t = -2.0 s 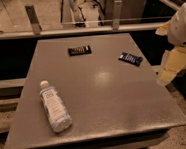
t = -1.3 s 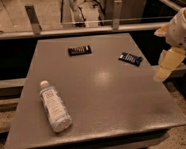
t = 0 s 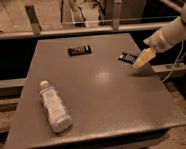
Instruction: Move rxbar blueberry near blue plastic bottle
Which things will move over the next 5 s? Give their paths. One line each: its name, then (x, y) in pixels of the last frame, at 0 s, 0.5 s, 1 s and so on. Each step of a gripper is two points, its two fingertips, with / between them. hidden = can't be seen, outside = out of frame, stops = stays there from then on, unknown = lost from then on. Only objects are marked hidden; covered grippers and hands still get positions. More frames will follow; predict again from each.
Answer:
blue snack bar: (131, 59) (131, 59) (131, 59) (131, 59) (130, 61) (130, 63) stops
robot gripper: (135, 67)/(144, 41) (130, 67)/(140, 43) (126, 68)/(135, 45) (123, 69)/(131, 48) (122, 66)/(127, 53) (122, 64)/(125, 56) (121, 63)/(124, 56) (119, 60)/(119, 55) (113, 59)/(112, 57) (111, 61)/(110, 59) (118, 61)/(117, 59)

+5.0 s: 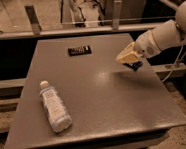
blue snack bar: (130, 63) (130, 63) (130, 63) (130, 63) (128, 63) (122, 62) (113, 59) (113, 59) (107, 65) (100, 73) (90, 83)
robot gripper: (118, 61)/(117, 59) (125, 68)/(129, 51) (129, 73)/(138, 47) (127, 71)/(134, 53) (125, 68)/(129, 56) (120, 64)/(122, 56) (112, 61)/(113, 53) (111, 62)/(112, 53) (106, 67)/(106, 58) (98, 76)/(98, 66) (89, 86)/(87, 75)

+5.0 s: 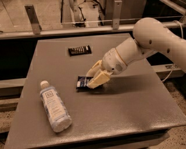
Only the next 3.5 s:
blue snack bar: (90, 83) (82, 89) (77, 93) (75, 95) stops
clear plastic bottle: (55, 107) (55, 107) (54, 108) (52, 108) (50, 109) stops
robot gripper: (89, 86)/(87, 75) (81, 92)/(79, 81) (76, 95)/(74, 85) (74, 99)/(71, 83) (78, 106)/(71, 75) (93, 99)/(87, 62) (107, 91)/(103, 53) (114, 88)/(112, 48)

